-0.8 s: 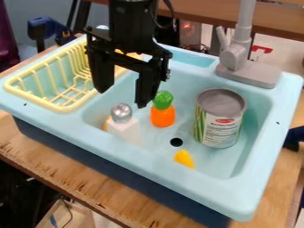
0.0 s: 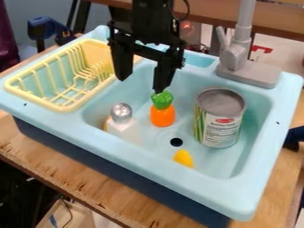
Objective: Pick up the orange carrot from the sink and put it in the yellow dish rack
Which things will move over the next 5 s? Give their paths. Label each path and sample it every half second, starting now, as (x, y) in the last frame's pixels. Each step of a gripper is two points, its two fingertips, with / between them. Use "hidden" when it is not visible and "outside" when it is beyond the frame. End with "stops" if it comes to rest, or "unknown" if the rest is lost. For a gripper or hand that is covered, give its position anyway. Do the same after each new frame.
orange toy carrot with green top: (162, 109) (162, 109) (162, 109) (164, 99) (131, 56) (97, 44) (96, 53) (101, 57) (107, 63) (109, 67) (109, 69)
black robot gripper: (122, 79)/(159, 92) (138, 96)/(171, 109) (143, 105)/(174, 118) (148, 97)/(173, 105) (115, 57)/(140, 62) (81, 44)/(107, 49) (81, 53)/(106, 57) (86, 58)/(111, 61) (95, 64)/(119, 66) (95, 63)/(123, 65) (95, 63)/(125, 64)

